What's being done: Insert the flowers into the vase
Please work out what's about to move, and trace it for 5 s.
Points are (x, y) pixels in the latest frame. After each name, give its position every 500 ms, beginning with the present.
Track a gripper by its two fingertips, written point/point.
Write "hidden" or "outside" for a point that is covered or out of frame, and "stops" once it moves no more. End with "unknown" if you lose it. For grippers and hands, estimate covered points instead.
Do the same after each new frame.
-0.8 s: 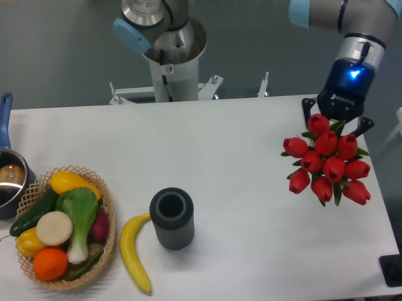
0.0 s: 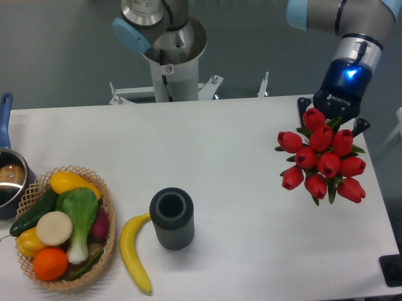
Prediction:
red tulip bouquet: (322, 156) (242, 148) (183, 128) (153, 129) (147, 142) (152, 157) (162, 171) (172, 186) (173, 190) (171, 194) (169, 201)
gripper: (321, 160)/(308, 154) (268, 167)/(256, 159) (198, 167)/(188, 159) (163, 167)/(155, 157) (155, 175)/(147, 165) (160, 190)/(152, 179) (169, 202)/(161, 193) (178, 208)/(171, 199) (180, 211)/(172, 202) (178, 212)/(170, 203) (185, 219)/(169, 199)

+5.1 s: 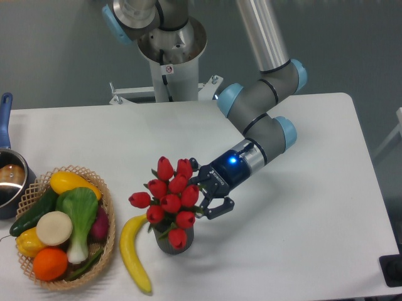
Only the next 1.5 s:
gripper: (187, 220)/(168, 197) (204, 215)/(176, 185) (238, 198)/(208, 174) (315, 162)/(276, 148)

